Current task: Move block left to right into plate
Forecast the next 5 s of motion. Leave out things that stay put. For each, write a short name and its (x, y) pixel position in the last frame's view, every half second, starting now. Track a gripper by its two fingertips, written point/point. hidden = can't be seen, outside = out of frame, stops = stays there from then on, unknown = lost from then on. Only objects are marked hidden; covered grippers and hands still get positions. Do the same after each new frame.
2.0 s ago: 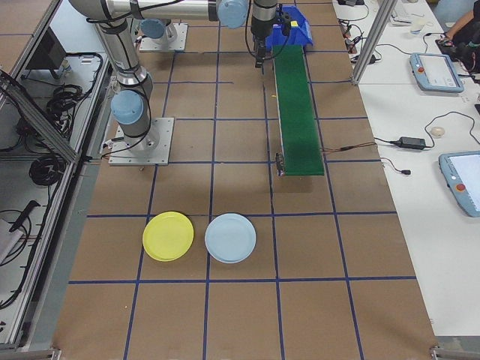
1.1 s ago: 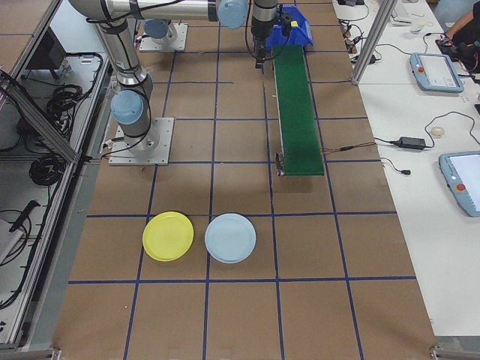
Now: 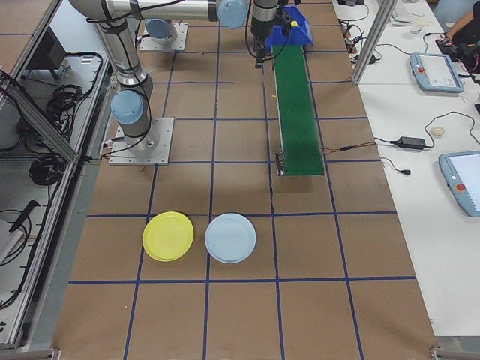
purple block: hidden hidden hidden (293, 7) (293, 28) (293, 42) (293, 48) (293, 52) hidden hidden hidden
left gripper: (259, 67)/(259, 61) (259, 67)/(259, 61) (259, 67)/(259, 61) (259, 67)/(259, 61) (259, 67)/(260, 61) (266, 68)/(267, 62) (279, 69)/(279, 63) (288, 71)/(288, 64) (287, 76)/(290, 69) (287, 81)/(291, 74) (287, 85)/(293, 78)
right gripper: outside outside outside (293, 9)/(293, 4) (293, 29)/(293, 24) outside outside outside outside outside (294, 23)/(293, 17)

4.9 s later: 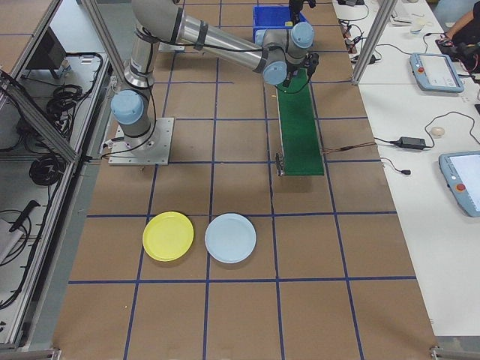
purple block: hidden hidden (296, 77) (296, 81) (298, 85) (299, 90) (296, 108) (284, 145) (266, 179) (247, 213) (238, 231)
yellow block: hidden hidden (283, 10) (282, 19) (284, 28) (287, 37) (289, 44) (289, 48) (289, 52) (290, 56) (290, 61)
left gripper: (287, 85)/(293, 78) (288, 85)/(294, 78) (290, 86)/(296, 79) (291, 88)/(298, 80) (296, 91)/(297, 84) (302, 95)/(297, 88) (303, 112)/(293, 105) (292, 150)/(280, 141) (274, 186)/(261, 175) (256, 223)/(242, 209) (256, 220)/(243, 206)
right gripper: (295, 25)/(295, 19) (290, 16)/(286, 10) (287, 13)/(280, 7) (286, 23)/(280, 16) (288, 30)/(284, 23) (291, 38)/(288, 31) (292, 42)/(290, 36) (292, 43)/(290, 36) outside outside outside

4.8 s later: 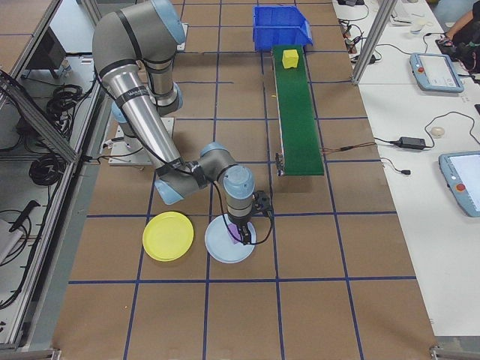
yellow block: (290, 58) (291, 64) (291, 69) (292, 74) (293, 79) (294, 84) (294, 88) (295, 92) (296, 97) (297, 102) (297, 115)
left gripper: (247, 241)/(232, 227) (265, 198)/(254, 186) (283, 155)/(277, 145) (302, 112)/(300, 104) (303, 110)/(302, 102) (302, 108)/(302, 100) (301, 106)/(301, 98) (300, 105)/(300, 96) (297, 107)/(299, 97) (294, 109)/(298, 99) (296, 120)/(297, 111)

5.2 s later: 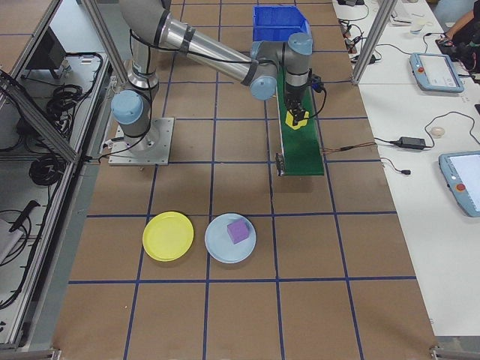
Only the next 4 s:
yellow block: (297, 119) (246, 167) (197, 213) (188, 220) (179, 227) stops
left gripper: (296, 124)/(297, 115) (242, 174)/(248, 163) (189, 222)/(201, 209) (182, 232)/(191, 217) (174, 242)/(180, 225) (217, 203)/(219, 190) (242, 154)/(243, 144) (255, 105)/(255, 97) (265, 65)/(265, 58)

